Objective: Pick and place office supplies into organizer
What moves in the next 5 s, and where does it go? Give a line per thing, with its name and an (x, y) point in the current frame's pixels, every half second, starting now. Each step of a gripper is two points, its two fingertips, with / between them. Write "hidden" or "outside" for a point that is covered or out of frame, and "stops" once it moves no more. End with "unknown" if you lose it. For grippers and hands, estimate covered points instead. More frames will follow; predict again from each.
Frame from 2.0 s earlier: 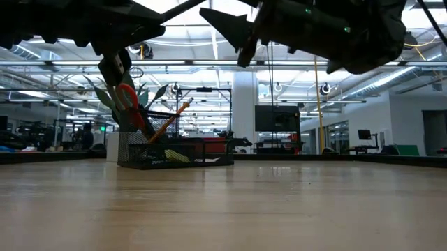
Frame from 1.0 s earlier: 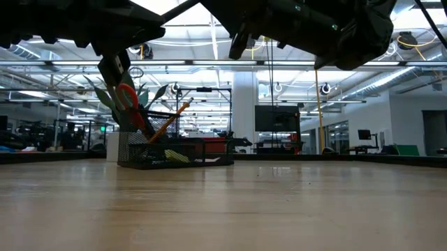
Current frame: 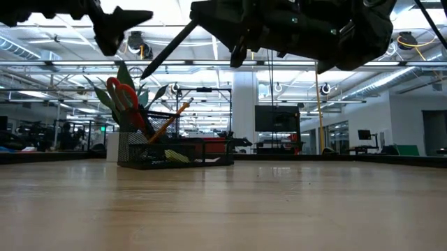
black pen: (172, 46) (167, 58) (172, 77) (165, 82) (168, 96) (171, 113) (165, 127) (157, 129) stops
robot's left gripper: (156, 17)/outside outside outside outside outside outside outside (122, 0)/outside (117, 13)/outside (112, 33)/(94, 12) (78, 18)/outside
robot's right gripper: (191, 8)/(190, 13) (174, 27)/(176, 29) (172, 50)/(174, 50) (165, 69)/(167, 70) (167, 55)/(169, 56) (170, 85)/(172, 86) (162, 94)/(168, 94) (172, 45)/(178, 50) (289, 35)/(282, 49) (339, 42)/(327, 53) (339, 37)/(333, 46)

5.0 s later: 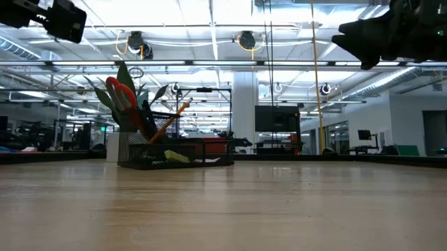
robot's left gripper: (78, 18)/outside (52, 50)/outside outside outside outside outside outside outside outside outside outside
robot's right gripper: (339, 37)/(333, 46) (334, 56)/(336, 61) stops

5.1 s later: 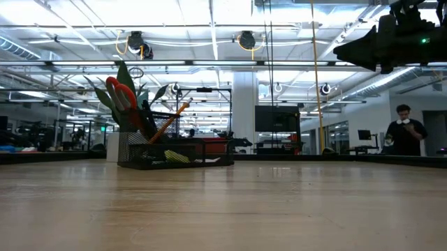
yellow pencil: hidden hidden (1, 185) (4, 158) (15, 123) (44, 109) (66, 145) (73, 182) stops
robot's left gripper: outside outside outside outside (1, 130)/outside (71, 94)/(69, 92) (117, 102)/(116, 101) (101, 107)/(97, 100) (77, 107)/(70, 102) (52, 123)/(46, 116) (73, 124)/(67, 115)
robot's right gripper: (334, 58)/(337, 62) (334, 58)/(337, 62) (334, 58)/(337, 62) (334, 58)/(337, 62) (334, 57)/(337, 62) (334, 45)/(335, 60) (322, 69)/(321, 85) (271, 91)/(271, 100) (264, 103)/(266, 110) (265, 104)/(267, 111) (268, 100)/(269, 110)

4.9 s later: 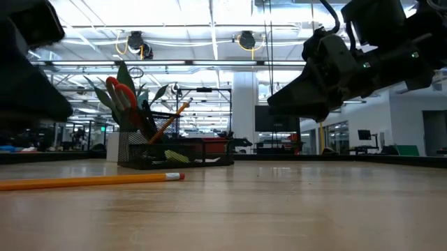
yellow pencil: (73, 182) (73, 182) (73, 182) (75, 182) (87, 180) (105, 179) (129, 164) (146, 147) (148, 144) (150, 142) (153, 142)
robot's left gripper: (78, 111)/(74, 105) (82, 126)/(66, 113) (93, 180)/(87, 182) (93, 190)/(89, 194) (100, 189)/(100, 190) (133, 172)/(133, 172) (155, 160)/(155, 160) (171, 141)/(171, 141) (174, 134)/(174, 134) (174, 134)/(174, 134) (174, 123)/(176, 120)
robot's right gripper: (267, 101)/(268, 110) (270, 103)/(271, 112) (270, 102)/(270, 111) (270, 102)/(270, 111) (267, 92)/(267, 102) (264, 97)/(265, 109) (267, 136)/(264, 150) (238, 138)/(238, 152) (220, 132)/(221, 146) (219, 135)/(219, 139) (219, 128)/(219, 131)

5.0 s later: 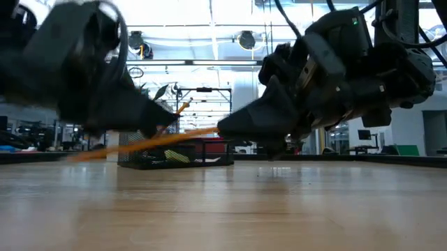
yellow pencil: (153, 142) (162, 85) (185, 28) (193, 39) (194, 52) (186, 73) (182, 92) (180, 99) (178, 105) stops
robot's left gripper: (174, 123)/(176, 120) (132, 53)/(129, 36) (108, 10)/outside outside outside outside outside outside outside (66, 3)/outside (66, 2)/outside
robot's right gripper: (219, 128)/(219, 131) (215, 81)/(214, 84) (224, 20)/(224, 22) (222, 12)/(223, 13) (217, 29)/(218, 30) (202, 46)/(203, 47) (197, 64)/(197, 64) (183, 76)/(182, 76) (174, 64)/(174, 60) (192, 57)/(194, 58) (217, 34)/(223, 38)

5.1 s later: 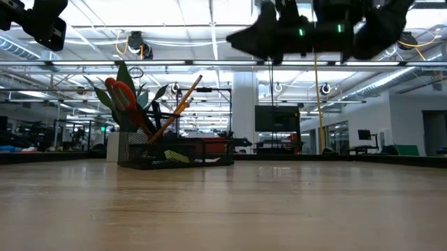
yellow pencil: (178, 107) (176, 109) (175, 112) (172, 114) (171, 117) (168, 121) stops
robot's left gripper: (66, 1)/outside outside outside outside outside outside (78, 33)/(47, 11) (73, 38)/(36, 20) (90, 62)/(61, 49) (105, 70)/(83, 57) (107, 65)/(87, 52)
robot's right gripper: (225, 33)/(230, 39) (199, 67)/(205, 72) (200, 73)/(204, 79) (200, 73)/(204, 78) (184, 76)/(189, 82) (200, 32)/(202, 40) (264, 35)/(262, 46) (305, 61)/(301, 68) (329, 65)/(322, 71) (345, 55)/(337, 62) (357, 52)/(348, 60)

